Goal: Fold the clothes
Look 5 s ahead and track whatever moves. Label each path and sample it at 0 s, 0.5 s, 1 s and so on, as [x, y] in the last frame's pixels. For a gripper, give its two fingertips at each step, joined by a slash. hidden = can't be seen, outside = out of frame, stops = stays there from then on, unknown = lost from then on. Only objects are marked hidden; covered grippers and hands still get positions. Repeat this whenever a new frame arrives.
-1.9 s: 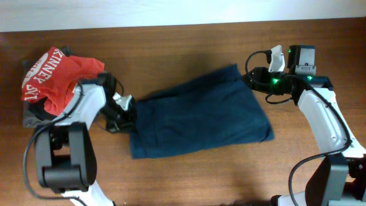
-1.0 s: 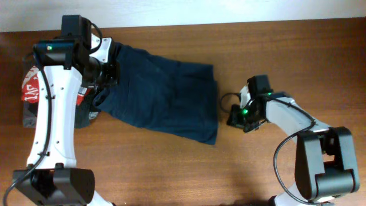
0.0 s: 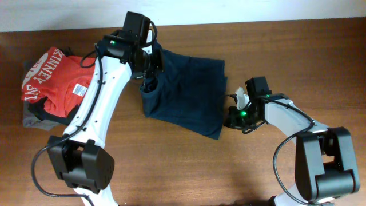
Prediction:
navy blue shorts: [186, 92] [191, 90] [201, 90] [212, 93] [218, 95] [214, 93] [211, 92] [213, 94] [212, 98] [212, 105] [213, 111]
robot's left gripper: [157, 69]/[158, 69] [159, 65]/[160, 65] [181, 63]/[181, 63] [218, 83]/[219, 83] [215, 86]/[228, 88] [180, 74]/[191, 74] [178, 88]/[187, 90] [177, 97]/[186, 99] [155, 77]/[164, 77] [130, 55]/[151, 60] [112, 53]/[138, 57]
robot's right gripper: [223, 123]/[226, 124] [218, 122]/[218, 122] [216, 130]/[216, 130] [217, 130]/[217, 130] [217, 130]/[217, 130] [241, 121]/[242, 122] [219, 102]/[220, 102] [225, 123]/[225, 123] [233, 79]/[234, 79] [234, 86]/[234, 86] [231, 114]/[231, 114]

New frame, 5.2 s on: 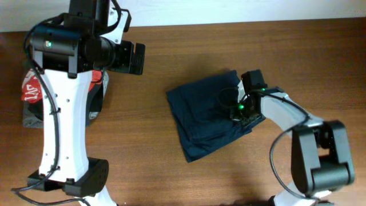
navy blue shorts: [212, 114] [212, 114] [212, 114] [213, 114] [216, 112] [134, 47] [70, 72] [66, 82] [66, 82] [72, 85] [71, 85]
robot's left gripper: [107, 56]/[142, 61] [134, 92]/[160, 92] [167, 128]/[184, 119] [184, 126]/[200, 112] [197, 117]/[197, 116] [128, 47]/[129, 46] [58, 70]/[59, 69] [29, 109]/[45, 90] [18, 82]/[26, 80] [56, 96]/[56, 96] [51, 91]/[51, 91]
robot's right gripper: [231, 117]/[231, 117] [234, 96]/[234, 96] [231, 113]/[232, 113] [231, 113]/[231, 113] [231, 114]/[231, 114] [234, 109]/[234, 109] [234, 111]/[234, 111] [234, 112]/[234, 112] [234, 111]/[234, 111] [233, 113]/[233, 113] [233, 114]/[233, 114]

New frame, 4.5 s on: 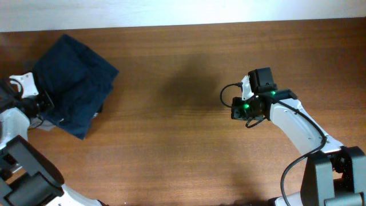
robot's left gripper: [56, 96]/[56, 96] [51, 91]/[51, 91] [63, 65]/[63, 65] [65, 72]/[65, 72] [41, 63]/[64, 61] [47, 85]/[86, 89] [51, 93]/[89, 96] stops
robot's right gripper: [233, 113]/[233, 113] [233, 114]/[233, 114] [233, 113]/[233, 113] [230, 117]/[230, 117] [232, 109]/[232, 109] [231, 93]/[257, 86] [229, 97]/[255, 90] [240, 101]/[270, 88] [251, 128]/[282, 119] [246, 137]/[274, 129] [244, 135]/[273, 126]

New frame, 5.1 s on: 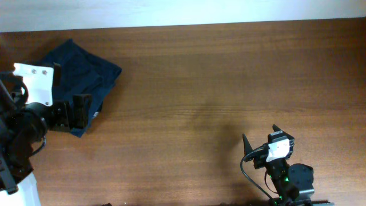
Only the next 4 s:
robot's left gripper: [51, 93]/[89, 97] [51, 93]/[89, 97] [54, 94]/[94, 99] [72, 92]/[112, 103] [97, 124]/[130, 134] [103, 128]/[134, 136] stops

